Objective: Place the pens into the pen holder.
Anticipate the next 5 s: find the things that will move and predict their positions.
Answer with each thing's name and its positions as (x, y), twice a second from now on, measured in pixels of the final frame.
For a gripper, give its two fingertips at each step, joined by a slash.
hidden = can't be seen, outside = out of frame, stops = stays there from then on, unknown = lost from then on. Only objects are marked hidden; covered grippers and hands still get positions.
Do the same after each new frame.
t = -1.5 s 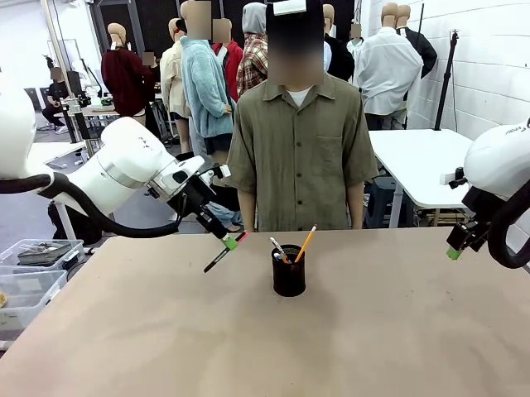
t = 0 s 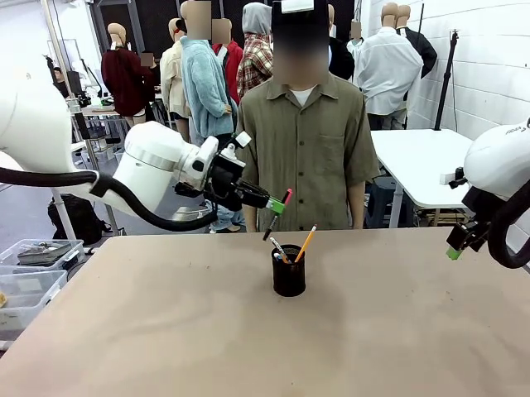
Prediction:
black marker with pink end: (277, 215) (288, 225) (291, 228) (294, 232) (296, 238) (295, 244) (296, 254) (296, 261) stops
robot's left gripper: (283, 209)/(283, 208) (296, 219)/(297, 217) (296, 221)/(296, 219) (299, 225)/(299, 224) (301, 232)/(301, 231) (300, 238)/(300, 236) (297, 233)/(297, 227) (266, 211)/(264, 202) (208, 224)/(198, 218) (174, 247)/(155, 240) (170, 245)/(148, 237)

